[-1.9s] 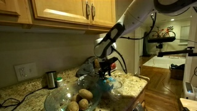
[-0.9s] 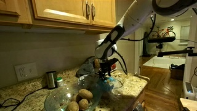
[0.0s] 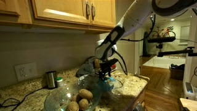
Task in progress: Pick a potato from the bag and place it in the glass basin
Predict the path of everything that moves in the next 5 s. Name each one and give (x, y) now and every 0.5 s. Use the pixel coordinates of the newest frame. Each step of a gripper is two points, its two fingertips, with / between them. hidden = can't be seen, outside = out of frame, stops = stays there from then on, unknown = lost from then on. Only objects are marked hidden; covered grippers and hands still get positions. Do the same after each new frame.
gripper: (110, 77)/(104, 81) (110, 77)/(104, 81) (110, 78)/(104, 82) (110, 78)/(105, 81) (109, 78)/(105, 82) (109, 79)/(104, 82) (108, 80)/(105, 82) (108, 80)/(105, 82) (109, 80)/(106, 82) (111, 80)/(108, 82) (113, 81)/(110, 83)

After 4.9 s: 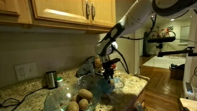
gripper: (112, 81)/(109, 83) (114, 81)/(111, 83) (114, 81)/(111, 83) (113, 80)/(111, 82) (114, 77)/(109, 81) (114, 78)/(110, 82) (113, 78)/(109, 83) (112, 79)/(108, 83) (110, 79)/(107, 84) stops

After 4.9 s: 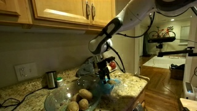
gripper: (109, 80)/(105, 84) (110, 80)/(106, 84) (111, 80)/(108, 84) (110, 80)/(108, 84) (111, 79)/(109, 83) (112, 80)/(110, 83) (114, 80)/(112, 84) (114, 81)/(112, 84) (114, 81)/(112, 84) (113, 82)/(112, 84) (112, 78)/(110, 81)

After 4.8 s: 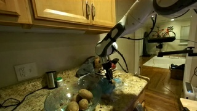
brown potato: (111, 81) (109, 78) (106, 74) (103, 72) (98, 75) (94, 78) (89, 79) (84, 80) (83, 84) (85, 89) (86, 94)
gripper: (112, 81)/(111, 84) (110, 72)/(109, 75) (108, 70)/(107, 72) (105, 71)/(104, 73) (100, 74)/(99, 77) (95, 76)/(95, 80) (89, 75)/(89, 79) (86, 78)/(86, 82) (84, 83)/(85, 87) (86, 87)/(88, 91) (87, 89)/(89, 92)

